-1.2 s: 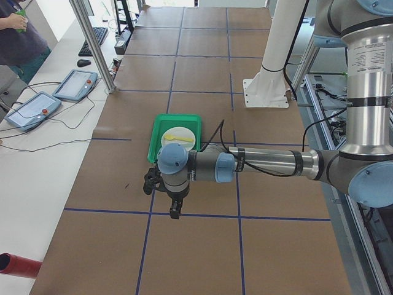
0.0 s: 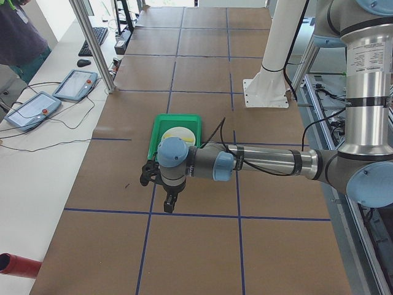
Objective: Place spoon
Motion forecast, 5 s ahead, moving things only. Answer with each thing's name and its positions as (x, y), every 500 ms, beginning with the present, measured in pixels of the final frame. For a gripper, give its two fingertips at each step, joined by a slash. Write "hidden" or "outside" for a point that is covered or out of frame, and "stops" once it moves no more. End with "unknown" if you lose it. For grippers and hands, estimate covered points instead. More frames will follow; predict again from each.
gripper: (168, 213)/(170, 209) (164, 187)/(165, 184) (166, 165)/(167, 162) (173, 146)/(174, 142) (174, 143)/(175, 140) (175, 141)/(176, 139) (176, 142)/(176, 139) (176, 142)/(177, 139) (177, 140)/(178, 138) (177, 139)/(178, 137) (175, 134)/(176, 132)

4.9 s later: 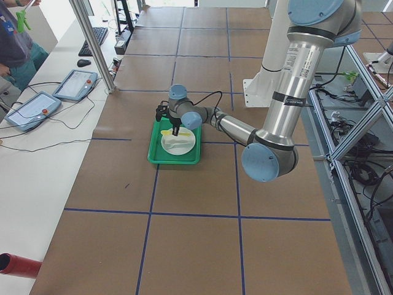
yellow spoon: (174, 133) (177, 121) (179, 123) stops
gripper: (175, 135)/(176, 133) (178, 123)/(179, 121) (180, 124)/(181, 122) (179, 127)/(180, 124) (174, 122)/(175, 119) (170, 143)/(171, 140) (166, 182)/(168, 178) (164, 216)/(165, 212) (166, 220)/(168, 216) (169, 223)/(171, 219) (168, 223)/(170, 219)

